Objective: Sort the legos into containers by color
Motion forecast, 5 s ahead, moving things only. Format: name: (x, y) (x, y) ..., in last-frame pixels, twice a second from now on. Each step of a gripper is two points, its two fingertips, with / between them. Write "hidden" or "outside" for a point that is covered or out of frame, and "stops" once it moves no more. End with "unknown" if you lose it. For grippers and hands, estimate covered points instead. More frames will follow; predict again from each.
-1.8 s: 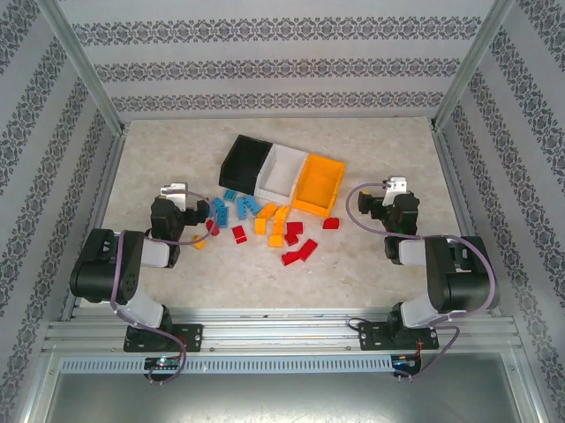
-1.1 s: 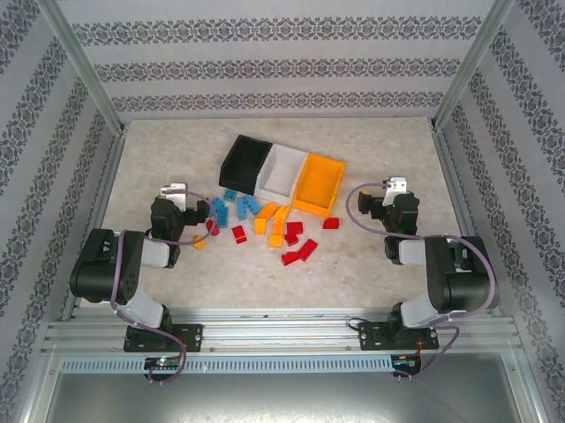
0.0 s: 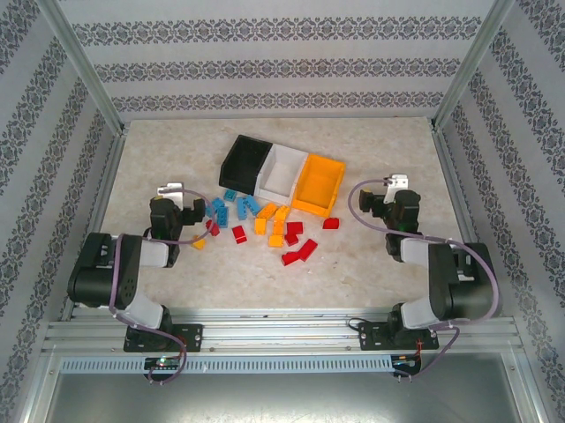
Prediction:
red curved lego brick: (331, 223) (331, 223) (331, 223) (331, 223) (331, 223) (331, 223) (334, 225) hidden hidden (316, 187) (313, 194)
robot's left gripper: (166, 197)/(196, 197) (144, 162)/(175, 150) (187, 187)/(217, 180) (192, 195)/(222, 189) (190, 197)/(221, 191) (190, 198)/(221, 193) (191, 198)/(222, 192) (198, 196)/(227, 188) (201, 196)/(230, 188) (203, 201)/(232, 194) (204, 202)/(233, 195)
robot's right gripper: (367, 190)/(397, 190) (392, 148)/(419, 163) (335, 204)/(362, 212) (319, 230)/(347, 230) (324, 228)/(343, 227) (322, 223)/(340, 222) (326, 224)/(339, 224) (330, 203)/(345, 202) (317, 181)/(331, 180) (310, 190)/(324, 188) (307, 193)/(323, 192)

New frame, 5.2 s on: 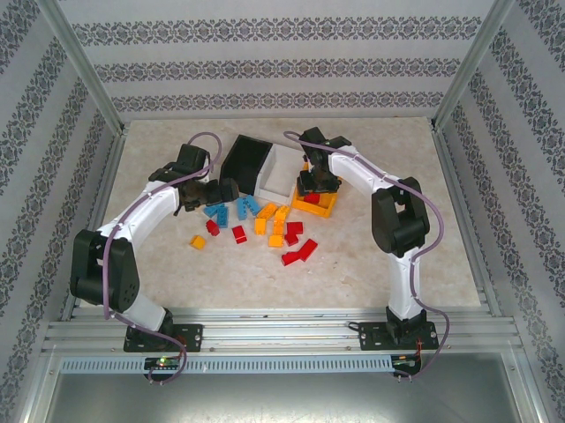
long red lego brick: (307, 249) (307, 249) (307, 249) (307, 249) (308, 250) (309, 251) (312, 254) (313, 255) (312, 255) (316, 253) (320, 213)
robot's left gripper: (204, 202)/(232, 195) (205, 202)/(234, 195) (203, 214)/(231, 204) (199, 219)/(227, 209) (199, 231)/(228, 223) (199, 232)/(228, 225) (201, 233)/(229, 227) (199, 233)/(227, 225) stops
robot's right gripper: (306, 194)/(323, 192) (307, 193)/(326, 192) (312, 203)/(336, 207) (307, 236)/(323, 251) (303, 247)/(317, 260) (304, 246)/(314, 256) (316, 242)/(324, 250) (313, 216)/(326, 230) (305, 248)/(318, 262) (311, 255)/(316, 261) (315, 202)/(321, 208)

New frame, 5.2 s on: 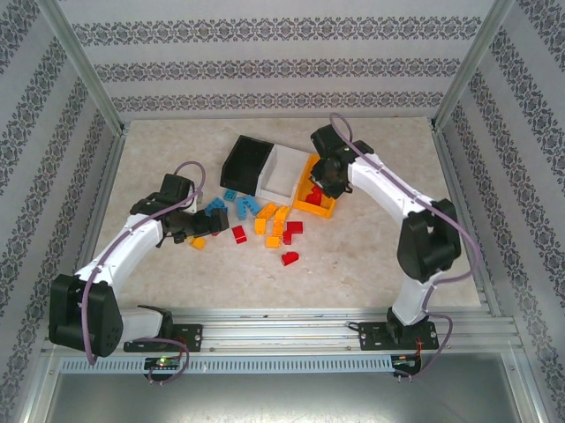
robot's left gripper: (195, 233)/(224, 226) (190, 236)/(218, 226) (185, 241)/(214, 230) (187, 241)/(212, 233) (186, 244)/(207, 239) (186, 251)/(207, 246) (188, 251)/(202, 248) (191, 247)/(204, 244) (188, 247)/(206, 243) (189, 246)/(204, 243) (191, 246)/(200, 244)
robot's right gripper: (318, 184)/(324, 190) (310, 178)/(323, 188) (309, 186)/(323, 197) (309, 216)/(323, 226) (310, 219)/(323, 229) (301, 215)/(314, 224) (300, 215)/(313, 225) (295, 213)/(308, 221) (295, 213)/(308, 222) (297, 216)/(310, 224) (280, 227)/(300, 234)

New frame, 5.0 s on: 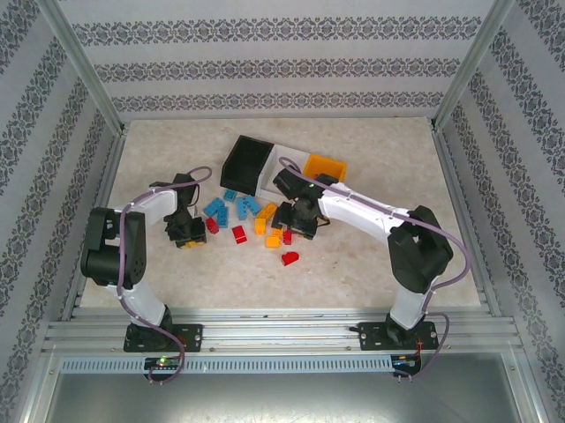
red sloped lego brick: (290, 258) (290, 258) (290, 258) (290, 258) (291, 258) (292, 258) (306, 228) (320, 189) (315, 184) (311, 180) (311, 180)
small yellow lego brick: (192, 241) hidden hidden (256, 166) stops
robot's left gripper: (191, 246)/(200, 244) (193, 213)/(201, 211) (231, 168)/(238, 165) (239, 165)/(255, 156) (220, 182)/(239, 174) (208, 195)/(227, 187) (203, 210)/(223, 203) (194, 228)/(215, 222) (195, 234)/(214, 230) (201, 225)/(220, 220) (208, 220)/(217, 218)
robot's right gripper: (280, 227)/(299, 234) (281, 229)/(301, 235) (294, 228)/(313, 234) (289, 240)/(310, 244) (283, 258)/(303, 257) (284, 259)/(299, 257) (298, 232)/(313, 232) (314, 185)/(328, 186) (313, 183)/(331, 186) (308, 207)/(328, 210) (308, 209)/(327, 212)

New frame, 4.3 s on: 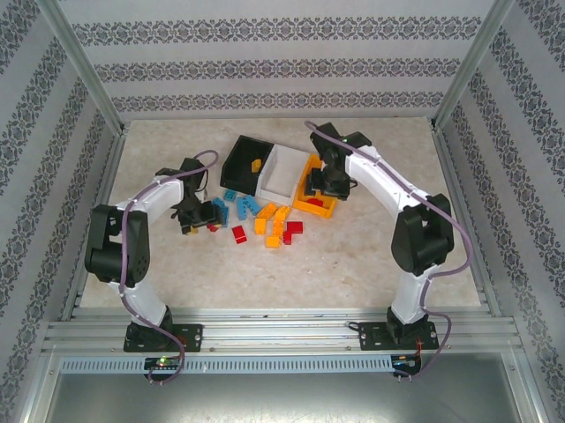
small red lego brick: (211, 225) (212, 225) (213, 224) (221, 207) (282, 181) hidden hidden hidden hidden hidden hidden
robot's left gripper: (198, 231)/(217, 226) (207, 222)/(218, 220) (208, 220)/(213, 219) (211, 210)/(216, 208) (273, 173)/(277, 170) (304, 179)/(312, 173) (258, 178)/(274, 175) (206, 219)/(225, 216) (210, 223)/(228, 219) (216, 221)/(227, 219) (212, 226)/(221, 224)
robot's right gripper: (312, 195)/(331, 198) (308, 210)/(327, 213) (305, 209)/(324, 213) (313, 218)/(332, 222) (332, 215)/(349, 225) (338, 216)/(355, 227) (318, 221)/(335, 229) (291, 214)/(308, 221) (294, 219)/(311, 225) stops

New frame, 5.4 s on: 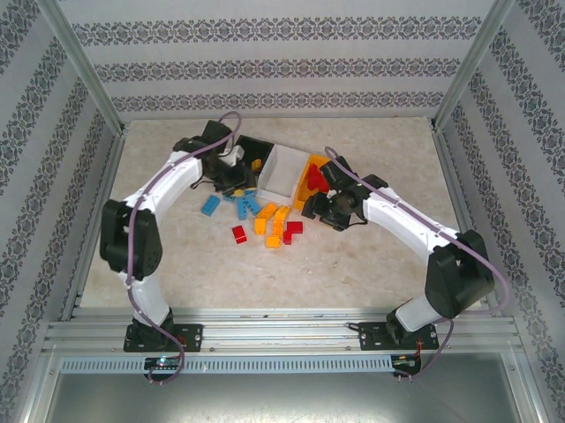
blue lego brick: (248, 184) (281, 173) (274, 181) stops
blue lego brick: (210, 205) (210, 205) (210, 205) (210, 205) (210, 205) (209, 206) (207, 205) hidden (216, 191) (242, 180) (277, 164)
robot's left gripper: (246, 192)/(254, 188) (277, 174)/(285, 170) (271, 174)/(285, 169) (195, 197)/(213, 199) (196, 209)/(213, 211) (199, 213)/(215, 214) (201, 214)/(212, 214) (200, 222)/(209, 221) (205, 215)/(214, 213) (242, 188)/(249, 185) (277, 178)/(284, 175)
robot's right gripper: (307, 216)/(324, 224) (309, 216)/(326, 225) (306, 215)/(323, 223) (292, 213)/(309, 220) (293, 216)/(310, 223) (294, 216)/(311, 222) (294, 216)/(311, 223) (290, 216)/(307, 223) (291, 215)/(309, 222) (317, 212)/(334, 221) (336, 215)/(353, 226)

